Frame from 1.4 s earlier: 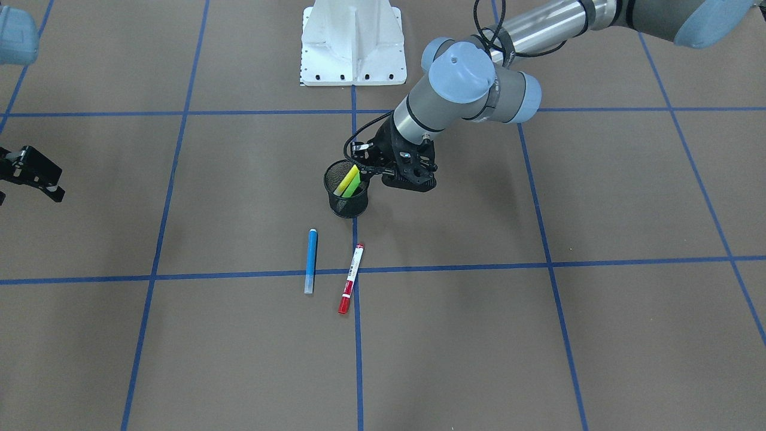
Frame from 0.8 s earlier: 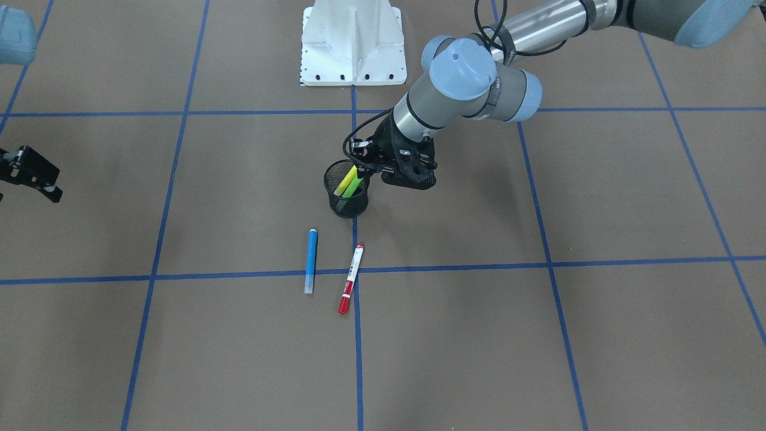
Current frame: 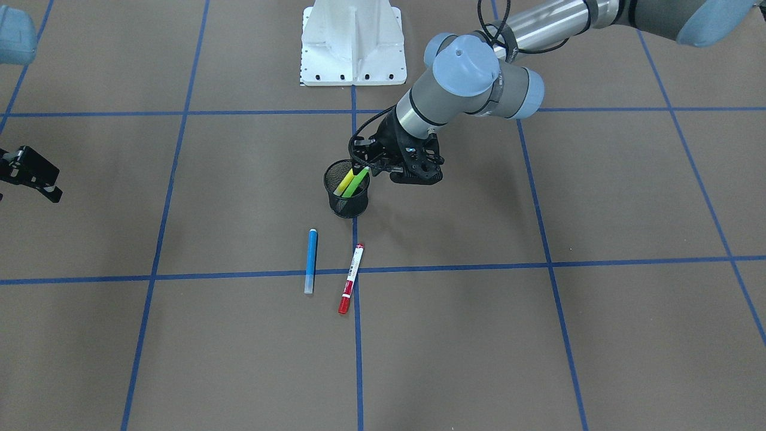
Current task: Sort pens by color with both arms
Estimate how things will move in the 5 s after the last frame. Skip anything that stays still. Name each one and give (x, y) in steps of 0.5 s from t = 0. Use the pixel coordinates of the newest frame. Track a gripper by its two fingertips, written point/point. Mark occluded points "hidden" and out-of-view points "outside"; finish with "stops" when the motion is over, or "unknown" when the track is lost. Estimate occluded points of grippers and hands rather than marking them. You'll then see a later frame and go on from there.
green pen: (353, 186) (353, 185) (352, 185) (352, 184) (367, 201) (382, 217) (393, 235) (395, 257) (398, 279) (399, 295) (398, 299)
robot's left gripper: (371, 172)/(353, 171) (370, 171)/(353, 170) (367, 171)/(356, 170) (364, 168)/(356, 168) (360, 153)/(353, 152) (383, 162)/(374, 161) (409, 208)/(401, 208) (399, 221)/(391, 221) (397, 246)/(390, 246) (405, 268)/(398, 268) (405, 273)/(398, 273)
robot's right gripper: (57, 199)/(2, 203) (57, 199)/(2, 203) (56, 199)/(0, 203) (55, 199)/outside (51, 200)/outside (46, 200)/outside stops

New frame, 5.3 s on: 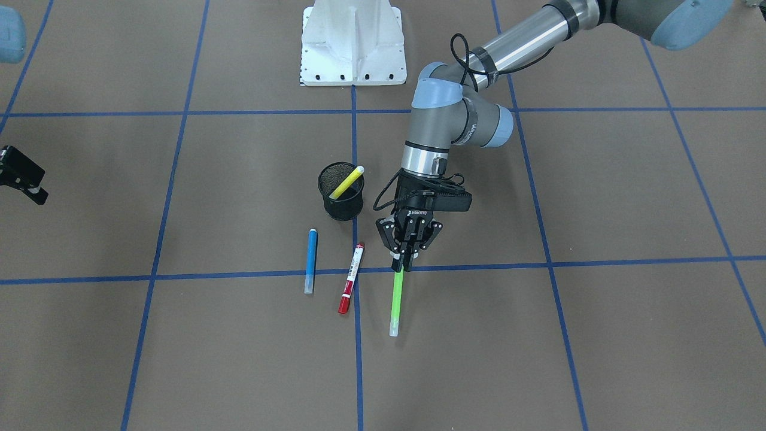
robot's left gripper: (402, 270)/(393, 271) (404, 261)/(378, 262) (390, 234)/(353, 229) (425, 221)/(386, 219) (514, 220)/(471, 217) (589, 215)/(544, 211) (621, 214)/(575, 209) (664, 206)/(618, 198) stops
robot's right gripper: (43, 201)/outside (44, 202)/outside (45, 201)/outside (54, 203)/outside (145, 202)/(95, 198) (272, 178)/(223, 173) (362, 172)/(315, 165) (380, 172)/(341, 169) (374, 172)/(345, 171) (368, 172)/(349, 172) (362, 173)/(353, 173)

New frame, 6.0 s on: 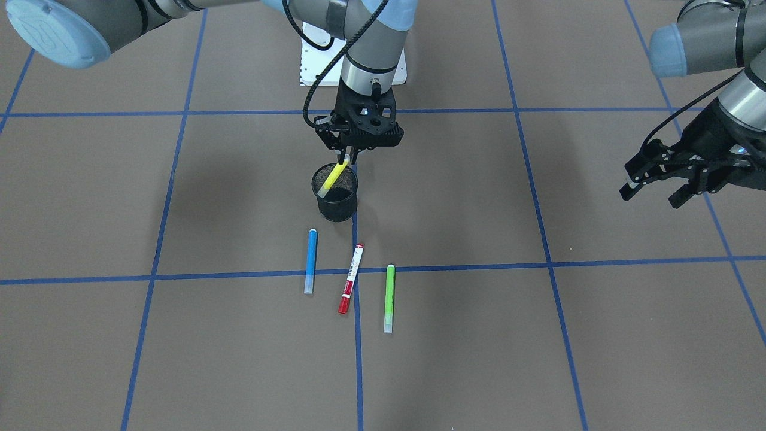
yellow pen: (334, 176) (352, 192) (369, 209) (388, 237) (406, 266) (422, 292) (422, 290) stops
robot's right gripper: (350, 161)/(340, 161) (350, 152)/(339, 152) (385, 187)/(374, 188) (415, 225)/(404, 226) (429, 243)/(420, 246) (435, 262)/(427, 265) (429, 263)/(422, 265) (430, 262)/(423, 264) (435, 258)/(423, 262) (441, 244)/(414, 254) (416, 233)/(372, 250)

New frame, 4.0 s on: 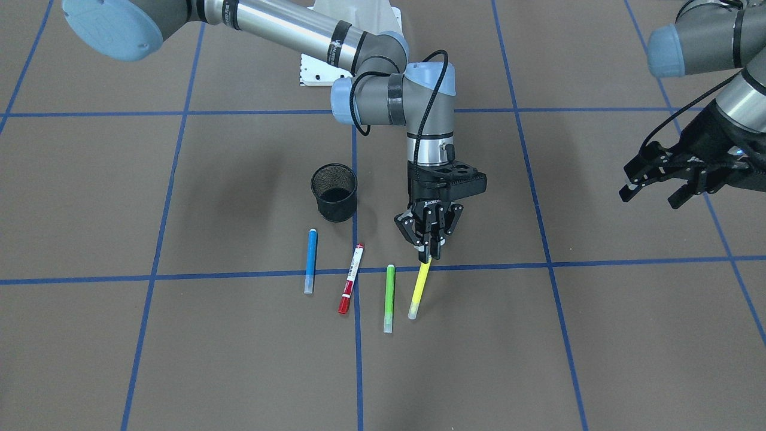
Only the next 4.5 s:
robot's left gripper: (669, 206)/(624, 199) (669, 206)/(623, 199) (670, 206)/(625, 199) (684, 211)/(638, 205) (733, 212)/(681, 206) outside/(727, 188) outside/(742, 171) outside/(740, 168) stops
robot's right gripper: (434, 258)/(423, 262) (441, 246)/(414, 256) (421, 233)/(380, 249) (311, 242)/(256, 257) (125, 272)/(65, 280) outside outside outside stops

